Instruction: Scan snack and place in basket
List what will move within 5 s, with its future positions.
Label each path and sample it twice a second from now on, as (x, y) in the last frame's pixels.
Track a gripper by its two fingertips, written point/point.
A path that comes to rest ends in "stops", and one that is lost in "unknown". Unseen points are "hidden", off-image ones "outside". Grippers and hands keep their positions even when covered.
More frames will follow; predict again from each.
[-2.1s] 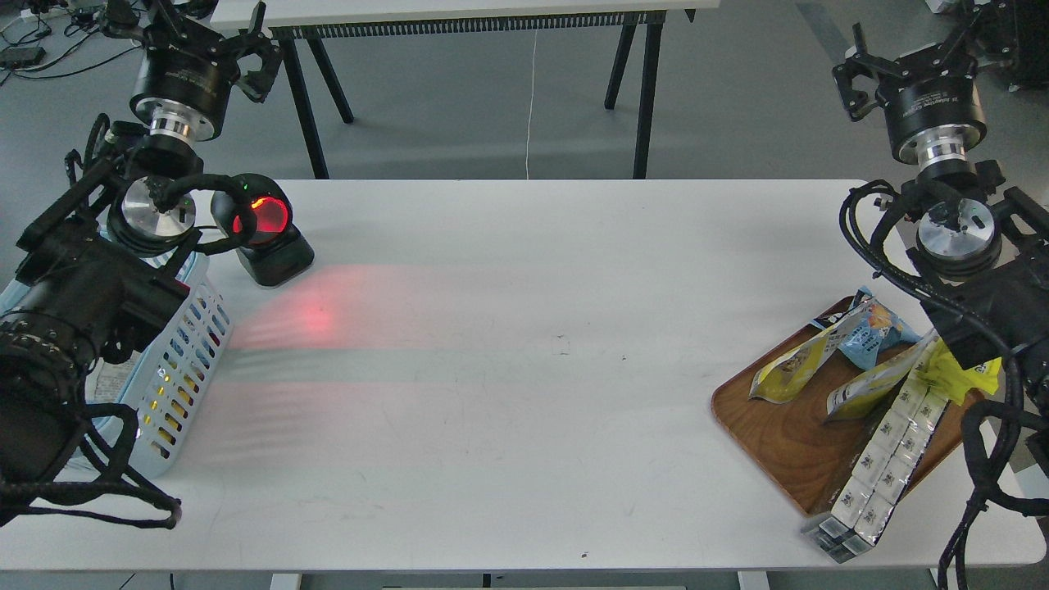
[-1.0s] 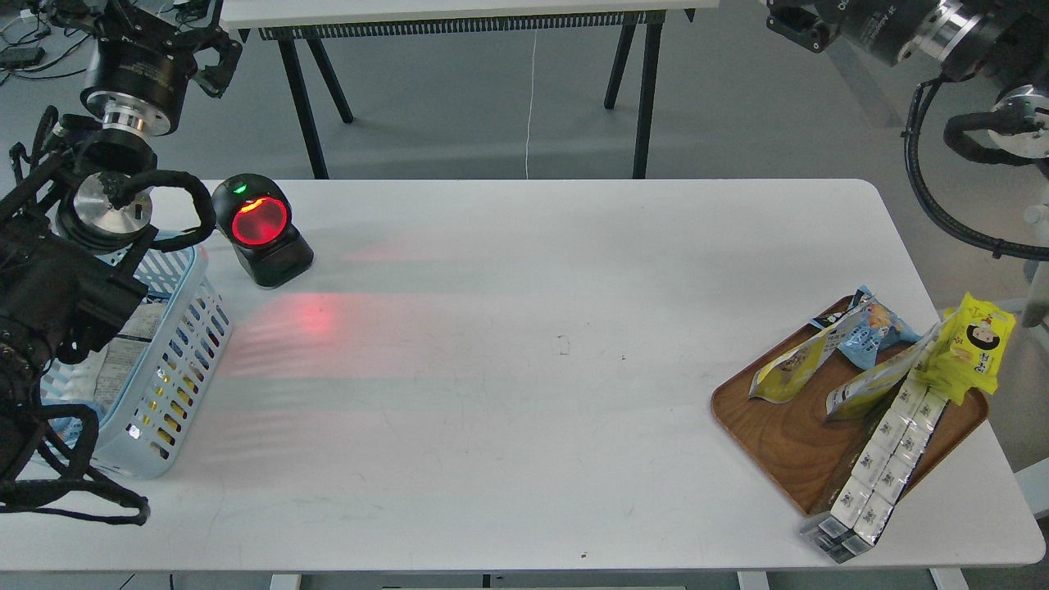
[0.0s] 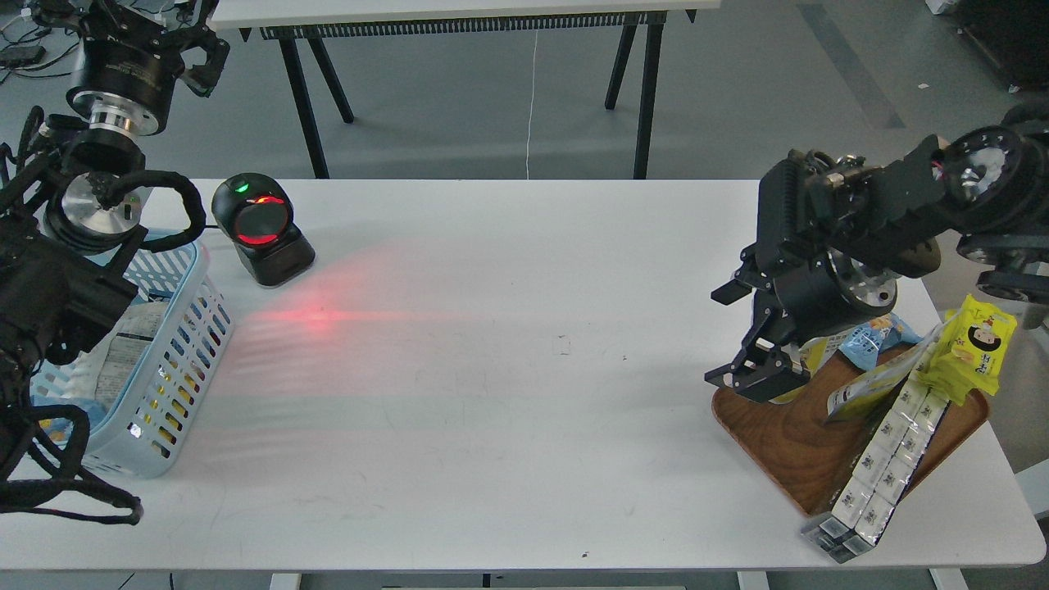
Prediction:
yellow and white snack pouch: (803, 359) (803, 359) (802, 362) (793, 352) (733, 291) (621, 242) (518, 278) (468, 329) (496, 344) stops
robot's left gripper: outside/(218, 10) outside/(219, 11) outside/(217, 12) outside/(208, 11) outside/(198, 7) outside/(199, 8) outside/(199, 10) outside/(197, 14) outside/(198, 23) outside/(162, 16) outside
robot's right gripper: (725, 379)/(731, 307) (823, 381)/(829, 316) (820, 357)/(826, 329) (811, 337)/(811, 337) (763, 263)/(763, 263) (633, 229)/(633, 229) (526, 258)/(526, 258) (480, 311)/(480, 311) (474, 327)/(475, 318) (443, 301)/(456, 225) (518, 96)/(564, 71)

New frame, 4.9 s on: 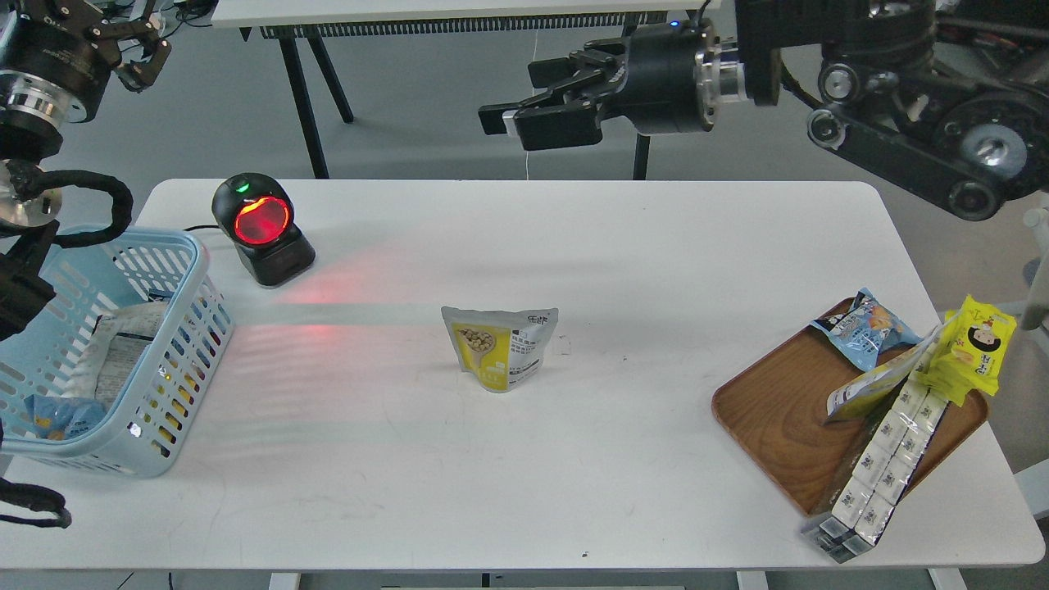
yellow and white snack pouch: (500, 344) (500, 344) (500, 344) (500, 344) (500, 345) (501, 347) (457, 315) (381, 270) (346, 249) stops
robot's left gripper: outside/(164, 6) outside (552, 81)/(504, 68) (543, 330)/(516, 273) (524, 340)/(516, 324) (521, 329)/(521, 329) (477, 282)/(477, 282) (372, 230)/(372, 230) (356, 226)/(356, 226) stops
robot's right gripper: (490, 125)/(535, 84) outside/(713, 7) outside/(862, 1) outside/(860, 50) outside/(858, 48) outside/(858, 51) outside/(868, 46) outside/(865, 44) outside/(865, 43) outside/(861, 44) outside/(858, 46)

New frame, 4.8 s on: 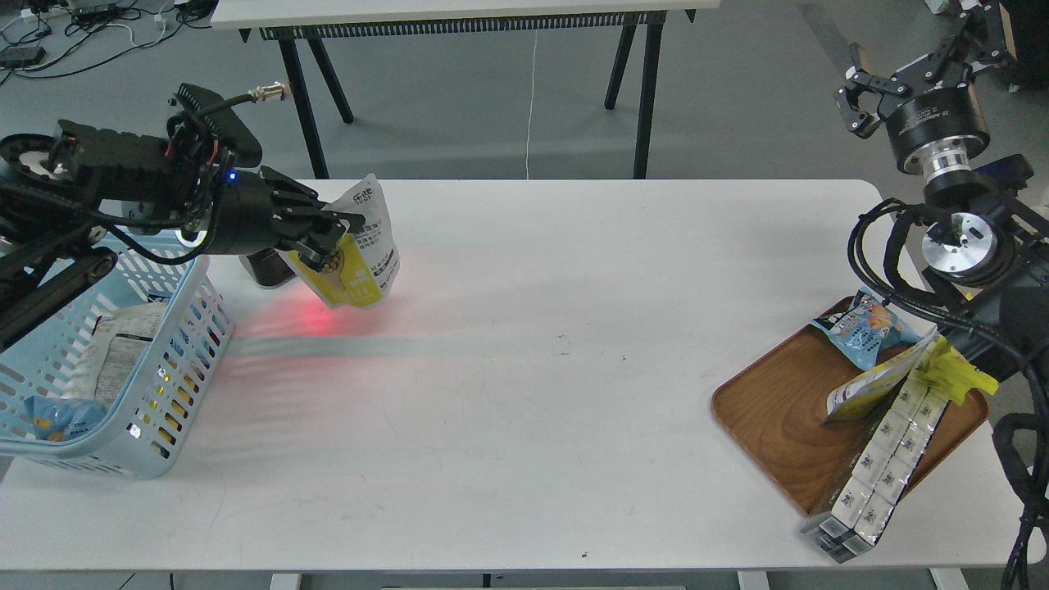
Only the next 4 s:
yellow and white snack pouch: (346, 246) (343, 243) (328, 223) (271, 182) (145, 215) (93, 256) (123, 303) (139, 328) (139, 328)
robot's left gripper: (357, 223)/(357, 223) (354, 219)/(354, 219) (353, 214)/(353, 214) (275, 155)/(275, 155) (78, 145)/(78, 145) (104, 238)/(102, 236) (134, 246)/(87, 213) outside/(138, 5) outside
robot's right gripper: outside/(859, 46) outside/(860, 46) outside/(859, 49) outside/(861, 47) outside/(860, 48) outside/(868, 45) outside/(868, 45) outside/(885, 18) outside

